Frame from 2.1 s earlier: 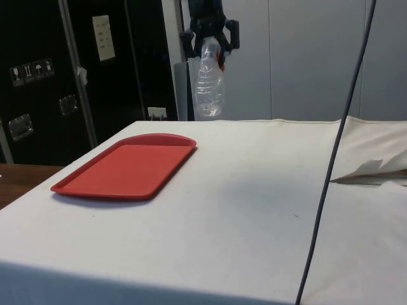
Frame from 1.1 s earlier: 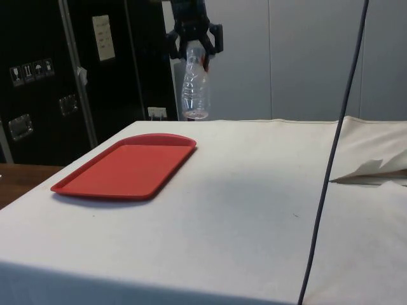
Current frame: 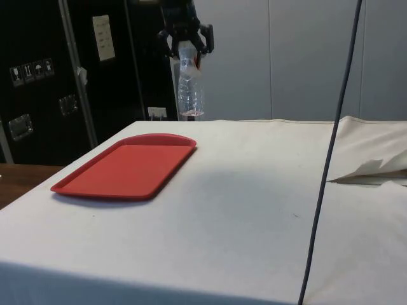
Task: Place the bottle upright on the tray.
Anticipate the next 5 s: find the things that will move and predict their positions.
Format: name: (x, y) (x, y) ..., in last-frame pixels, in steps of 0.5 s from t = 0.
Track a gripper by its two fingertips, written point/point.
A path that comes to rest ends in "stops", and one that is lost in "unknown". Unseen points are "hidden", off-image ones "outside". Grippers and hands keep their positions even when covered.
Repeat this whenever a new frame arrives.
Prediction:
clear plastic bottle: (188, 74) (185, 71) (182, 70) (175, 69) (164, 70) (155, 77) (147, 85) (142, 95) (137, 105) (133, 115) (131, 120)
black robot gripper: (181, 66)/(198, 68) (177, 65)/(194, 66) (173, 64)/(190, 64) (166, 62)/(182, 62) (155, 63)/(171, 62) (145, 70)/(162, 69) (137, 78)/(154, 77) (132, 88)/(148, 87) (127, 99)/(143, 98) (122, 109)/(139, 108) (120, 115)/(137, 113)

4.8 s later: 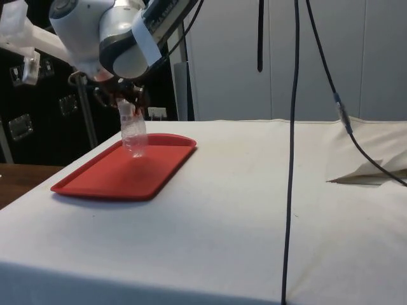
black robot gripper: (120, 114)/(137, 113) (120, 115)/(137, 114) (120, 119)/(137, 118) (119, 120)/(137, 119) (119, 121)/(137, 119) (119, 121)/(137, 119) (114, 121)/(143, 118) (109, 121)/(148, 118) (109, 121)/(148, 118) (106, 121)/(145, 118) (102, 119)/(141, 116)

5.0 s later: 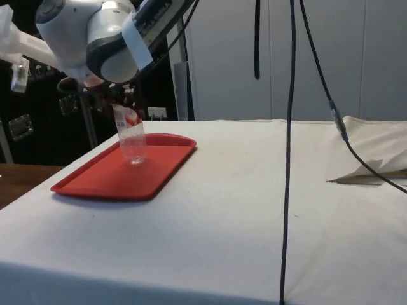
black robot gripper: (102, 119)/(141, 116) (99, 109)/(136, 106) (95, 99)/(131, 97) (96, 88)/(131, 85) (100, 79)/(135, 76) (102, 76)/(137, 73) (105, 75)/(141, 72) (112, 72)/(149, 69) (123, 69)/(159, 67) (134, 66)/(172, 65) (145, 65)/(183, 64)

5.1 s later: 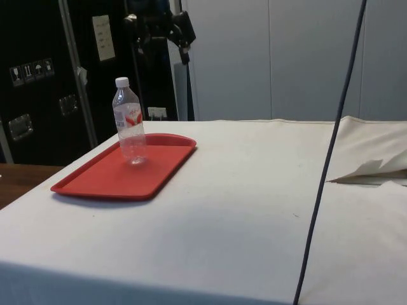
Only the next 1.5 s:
black robot gripper: (148, 65)/(186, 64) (153, 65)/(191, 64) (156, 65)/(193, 64) (159, 65)/(196, 64)

